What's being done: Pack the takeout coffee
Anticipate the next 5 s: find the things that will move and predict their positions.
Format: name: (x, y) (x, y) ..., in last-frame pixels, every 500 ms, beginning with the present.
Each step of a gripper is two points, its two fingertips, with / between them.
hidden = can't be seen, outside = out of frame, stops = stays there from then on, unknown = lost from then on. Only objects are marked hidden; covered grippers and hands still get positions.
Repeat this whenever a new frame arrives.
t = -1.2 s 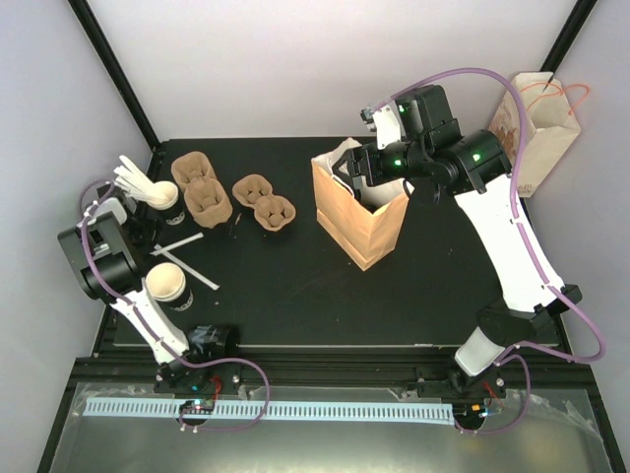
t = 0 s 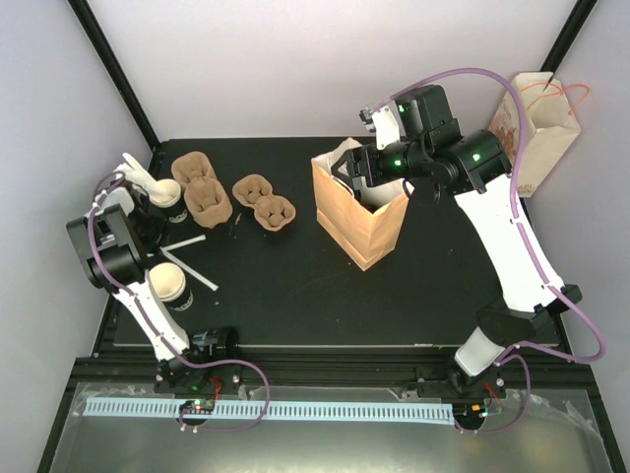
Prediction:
white wrapped straw: (187, 267) (194, 261) (181, 222) (167, 156) (254, 109) (301, 89) (319, 81) (346, 137) (366, 185) (385, 192) (385, 192)
white wrapped straw: (177, 245) hidden hidden (170, 197) stops
left gripper: (157, 233)/(152, 242) (158, 239)/(152, 247) (156, 204)/(153, 212) (157, 145)/(161, 154) (250, 98)/(253, 104) (300, 80)/(303, 86) (320, 73)/(322, 79) (350, 123)/(347, 134) (358, 130)/(341, 160) (312, 125)/(302, 156) (269, 172)/(268, 192)
right gripper: (334, 168)/(354, 195) (334, 168)/(354, 195) (334, 168)/(354, 195) (334, 169)/(354, 195) (360, 160)/(373, 190) (384, 150)/(392, 184) (388, 147)/(395, 182) (392, 145)/(399, 181) (387, 145)/(393, 180) (371, 145)/(375, 177) (379, 152)/(381, 184)

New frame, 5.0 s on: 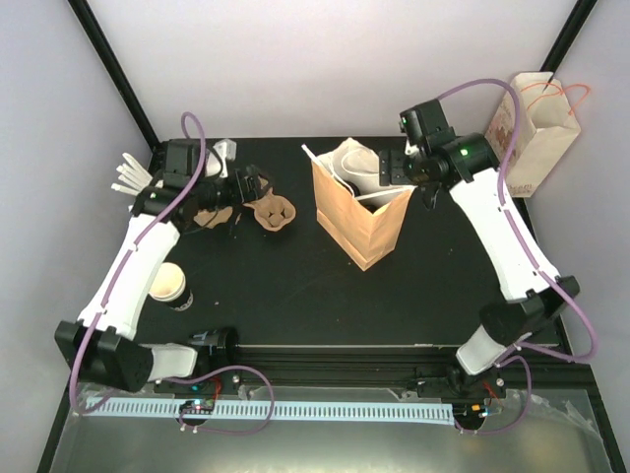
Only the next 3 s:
left gripper: (266, 175)/(266, 195) (246, 213)/(241, 242) (241, 215)/(238, 243) (239, 215)/(235, 242) (238, 217)/(235, 242) stops
right gripper: (380, 153)/(382, 184) (420, 204)/(416, 241) (430, 206)/(423, 239) (434, 211)/(426, 240) stops

